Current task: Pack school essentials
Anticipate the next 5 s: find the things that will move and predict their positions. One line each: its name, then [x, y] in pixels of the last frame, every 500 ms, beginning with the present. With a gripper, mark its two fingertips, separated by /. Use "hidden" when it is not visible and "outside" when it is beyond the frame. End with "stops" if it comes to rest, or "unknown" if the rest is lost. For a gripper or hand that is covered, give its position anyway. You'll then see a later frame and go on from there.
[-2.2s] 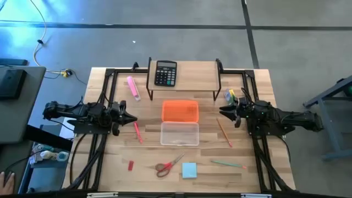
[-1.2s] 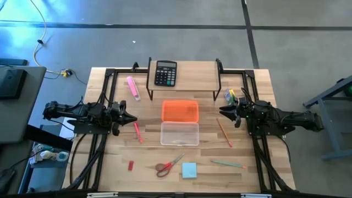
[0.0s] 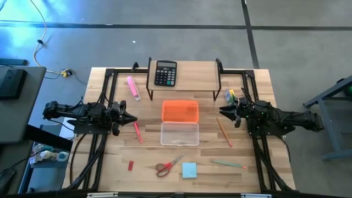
robot's left gripper: [137, 120]/[137, 120] [137, 120]/[137, 120] [137, 118]/[137, 119] [137, 115]/[137, 115] [138, 108]/[138, 109] [138, 107]/[139, 109] [137, 103]/[138, 105] [134, 95]/[137, 96] [135, 107]/[139, 107] [136, 120]/[142, 119] [134, 122]/[139, 122]

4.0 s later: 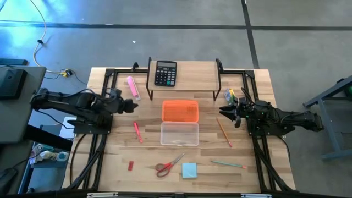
pink pen: [138, 133] [138, 133] [138, 133] [138, 133] [139, 132] [138, 132] [137, 132] [143, 133] [152, 134] [156, 128] [167, 120]
robot's left gripper: [134, 106]/[138, 105] [136, 119]/[142, 119] [134, 122]/[139, 122] [132, 124]/[138, 124] [131, 126]/[137, 125] [133, 126]/[136, 126] [135, 126]/[136, 126] [138, 127]/[140, 126] [153, 125]/[155, 125] [158, 118]/[160, 118] [176, 111]/[177, 112]

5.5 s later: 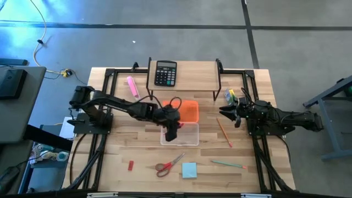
pink pen: [173, 126] [175, 127] [175, 127] [175, 125] [176, 134] stops
robot's left gripper: [180, 125]/[180, 127] [182, 126]/[182, 128] [182, 127]/[181, 129] [182, 124]/[181, 127] [182, 126]/[182, 130] [186, 125]/[186, 128] [186, 119]/[186, 122] [180, 131]/[180, 132] [178, 134]/[178, 134] [172, 131]/[172, 131] [166, 126]/[166, 126]
robot's right gripper: [219, 112]/[219, 109] [219, 112]/[219, 109] [219, 112]/[219, 109] [219, 112]/[219, 109] [219, 112]/[219, 109] [219, 112]/[219, 109] [219, 112]/[219, 109] [219, 111]/[219, 109] [221, 111]/[220, 109] [232, 115]/[233, 113] [232, 121]/[234, 120]

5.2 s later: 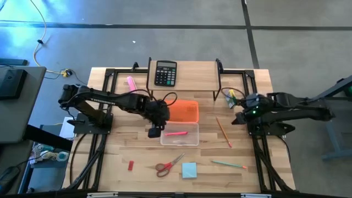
orange pencil: [224, 132] [224, 132] [224, 132] [224, 132] [224, 132] [224, 133] [223, 135] [220, 135] [207, 130] [194, 126] [189, 129]
robot's left gripper: [165, 124]/[165, 125] [163, 129]/[162, 129] [161, 129]/[161, 129] [162, 127]/[162, 127] [162, 127]/[162, 128] [162, 128]/[162, 128] [159, 129]/[159, 129] [158, 129]/[158, 129] [151, 128]/[151, 130] [142, 128]/[142, 130] [142, 128]/[142, 130]
robot's right gripper: [231, 124]/[234, 124] [231, 135]/[234, 134] [230, 141]/[233, 140] [229, 144]/[232, 142] [228, 146]/[232, 145] [229, 147]/[230, 146] [227, 148]/[228, 148] [215, 144]/[215, 144] [197, 127]/[197, 127] [182, 128]/[183, 127] [187, 143]/[187, 142]

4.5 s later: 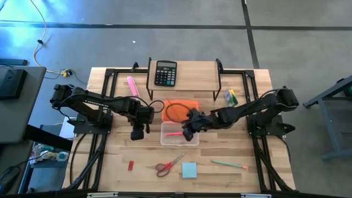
orange pencil: [194, 126] [189, 129] [185, 133] [182, 136] [179, 137] stops
robot's left gripper: [142, 128]/[142, 130] [142, 128]/[142, 130] [142, 128]/[142, 130] [142, 128]/[142, 130] [142, 128]/[142, 130] [142, 127]/[142, 130] [143, 129]/[146, 134] [160, 135]/[161, 141] [161, 135]/[161, 142] [159, 143]/[159, 151] [159, 152]/[161, 159]
robot's right gripper: [182, 128]/[183, 127] [187, 143]/[187, 142] [191, 142]/[191, 142] [192, 142]/[192, 141] [191, 143]/[193, 139] [194, 136]/[196, 132] [202, 126]/[205, 123] [206, 122]/[209, 119] [195, 123]/[197, 120] stops

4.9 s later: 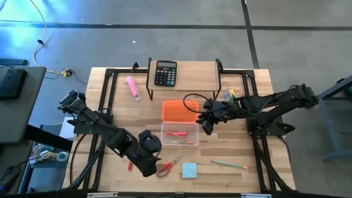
red-handled scissors: [168, 166] [168, 166] [168, 166] [168, 166] [168, 166] [168, 166] [168, 166] [169, 166] [169, 166] [169, 160] [179, 139]
robot's left gripper: [159, 151]/[161, 158] [158, 157]/[160, 164] [160, 165]/[162, 172] [161, 165]/[162, 172] [161, 168]/[161, 175] [162, 169]/[163, 175] [160, 166]/[161, 172] [160, 170]/[160, 171] [160, 169]/[161, 171] [162, 162]/[162, 164] [169, 144]/[169, 145]
robot's right gripper: [196, 121]/[198, 118] [196, 120]/[198, 116] [195, 120]/[197, 117] [195, 118]/[197, 115] [195, 118]/[198, 115] [195, 118]/[198, 115] [196, 118]/[198, 115] [197, 119]/[199, 116] [198, 120]/[200, 117] [200, 115]/[202, 112] [202, 112]/[204, 109]

